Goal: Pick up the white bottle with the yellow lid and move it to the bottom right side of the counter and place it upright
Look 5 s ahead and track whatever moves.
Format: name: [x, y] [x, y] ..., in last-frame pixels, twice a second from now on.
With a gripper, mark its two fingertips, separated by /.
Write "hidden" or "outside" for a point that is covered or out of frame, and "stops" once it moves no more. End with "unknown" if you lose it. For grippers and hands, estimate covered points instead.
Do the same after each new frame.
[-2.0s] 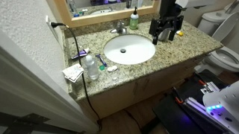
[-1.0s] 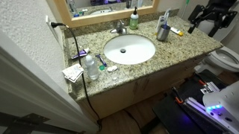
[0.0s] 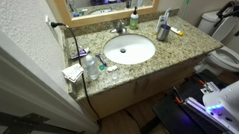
gripper: [234, 35]/[215, 27] [228, 41]/[213, 33] [223, 39]/[210, 32] [222, 37]/[210, 30] [206, 30]/[200, 26] [198, 30]/[195, 27] [191, 32]/[190, 30] [183, 31]/[185, 29] [182, 31]/[184, 29] [178, 33]/[181, 31] [178, 34]/[180, 33]

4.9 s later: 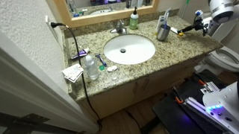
white bottle with yellow lid: [177, 32] [177, 32] [177, 31] [189, 32] [202, 33] [209, 32] [214, 25] [217, 27] [214, 28] [211, 30] [208, 31]
gripper: [178, 34]/[181, 32] [178, 34]/[180, 32] [178, 33]/[180, 32] [180, 34]/[181, 33] [202, 35]/[202, 35] [214, 33]/[214, 32] [218, 26]/[219, 26] [220, 27]/[222, 28] [224, 20]/[226, 21] [225, 25]/[228, 25] [210, 29]/[213, 30]

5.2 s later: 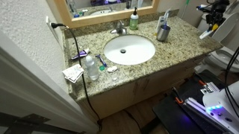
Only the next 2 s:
white bottle with yellow lid: [209, 32] [206, 35] [208, 39] [207, 38] [206, 38]
gripper: [211, 30]/[214, 31] [207, 34]/[210, 34] [209, 38]/[213, 38] [208, 37]/[212, 37] [205, 37]/[210, 38]

